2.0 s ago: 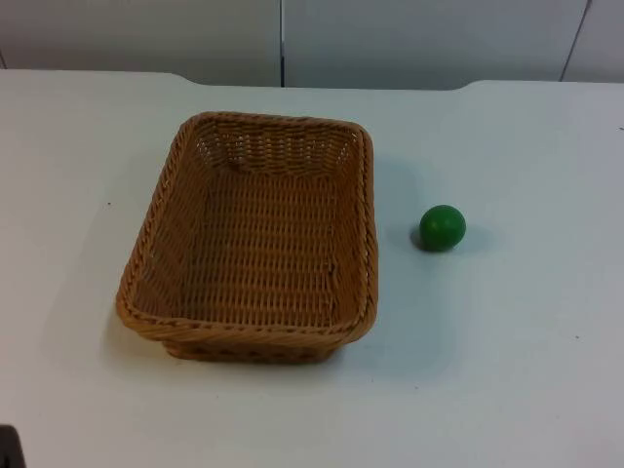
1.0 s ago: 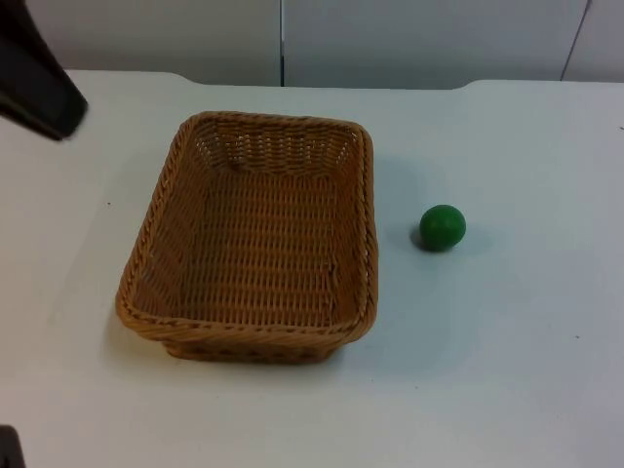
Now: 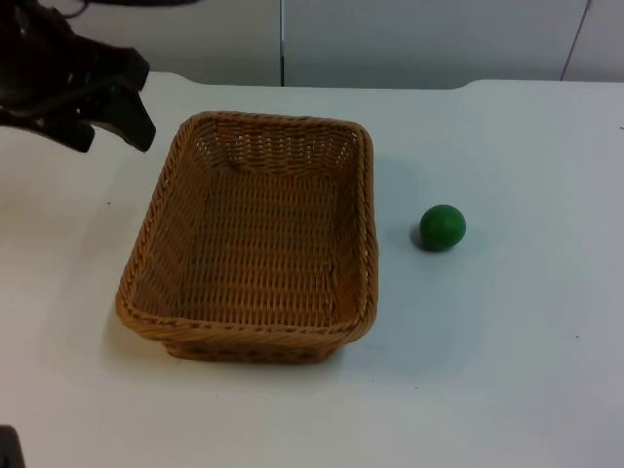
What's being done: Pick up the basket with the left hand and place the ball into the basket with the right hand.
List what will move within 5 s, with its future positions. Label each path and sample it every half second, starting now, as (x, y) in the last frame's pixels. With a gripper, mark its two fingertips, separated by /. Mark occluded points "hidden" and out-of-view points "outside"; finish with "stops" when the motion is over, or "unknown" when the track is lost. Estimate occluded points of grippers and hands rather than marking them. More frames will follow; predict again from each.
brown wicker basket: (254, 239) (254, 239) (254, 239) (244, 223) (233, 207) (225, 164) (240, 159) stops
robot's left gripper: (97, 150)/(148, 149) (110, 205)/(159, 202) (148, 210)/(195, 210) (166, 233)/(182, 232) (168, 209)/(178, 207) (150, 155)/(159, 150) (157, 152)/(166, 147) stops

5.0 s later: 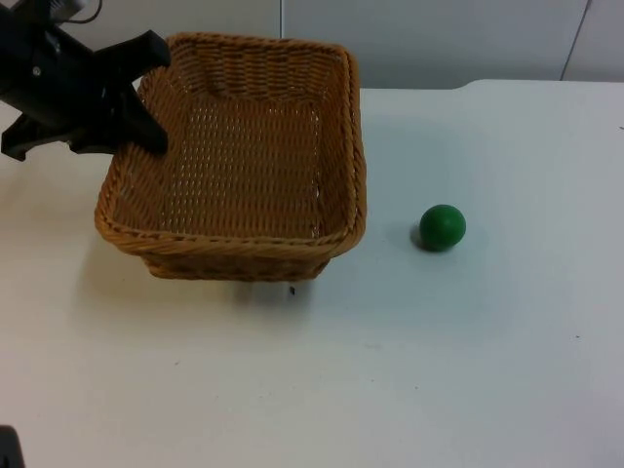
robot's right gripper: outside outside outside (503, 168)/(569, 159) (444, 185)/(506, 178) (427, 209)/(486, 202) (419, 221)/(476, 214) (405, 206)/(460, 199) (410, 217)/(466, 210) (411, 231)/(466, 225) (419, 236)/(457, 232)

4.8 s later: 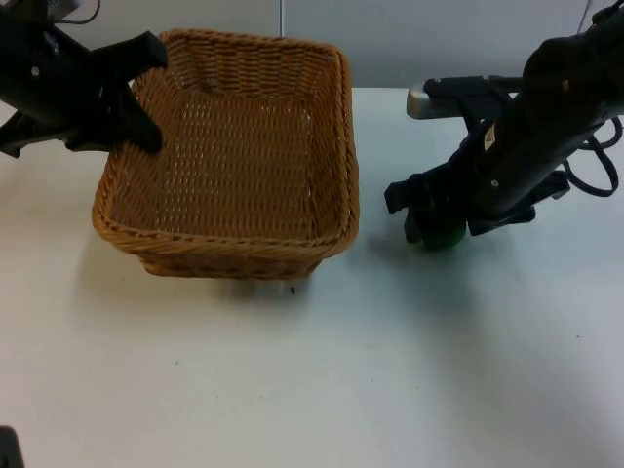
brown wicker basket: (233, 154) (233, 154) (233, 154) (233, 154) (231, 153) (227, 151) (225, 149) (223, 148) (223, 148) (225, 150) (248, 183)
green ball: (443, 227) (441, 214) hidden hidden (256, 99) (249, 152) (246, 182) (243, 211) (254, 226) (275, 231) (305, 262)
robot's left gripper: (151, 148)/(160, 143) (151, 148)/(160, 143) (151, 148)/(160, 143) (151, 148)/(160, 143) (151, 148)/(160, 143) (142, 142)/(151, 137) (141, 141)/(150, 137) (140, 140)/(149, 136) (139, 140)/(148, 135) (139, 140)/(148, 135) (196, 170)/(205, 166)
robot's right gripper: (413, 237)/(463, 231) (417, 227)/(454, 221) outside outside (216, 120)/(258, 111) (222, 160)/(262, 149) (212, 152)/(264, 137) (317, 23)/(323, 20) outside outside outside

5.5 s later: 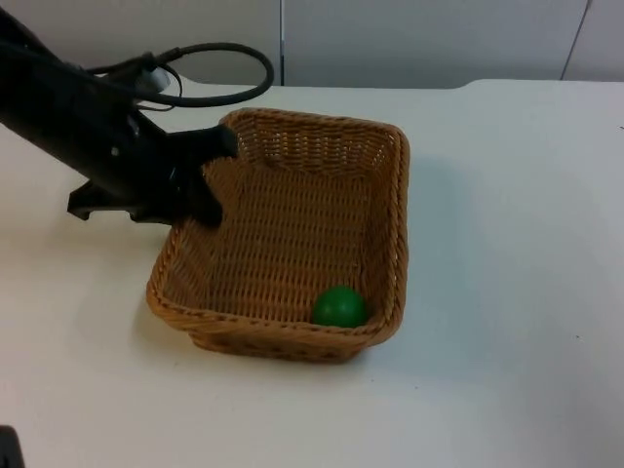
robot's left gripper: (205, 226)/(224, 219) (198, 195)/(250, 175) (202, 109)/(236, 102) outside outside outside outside stops

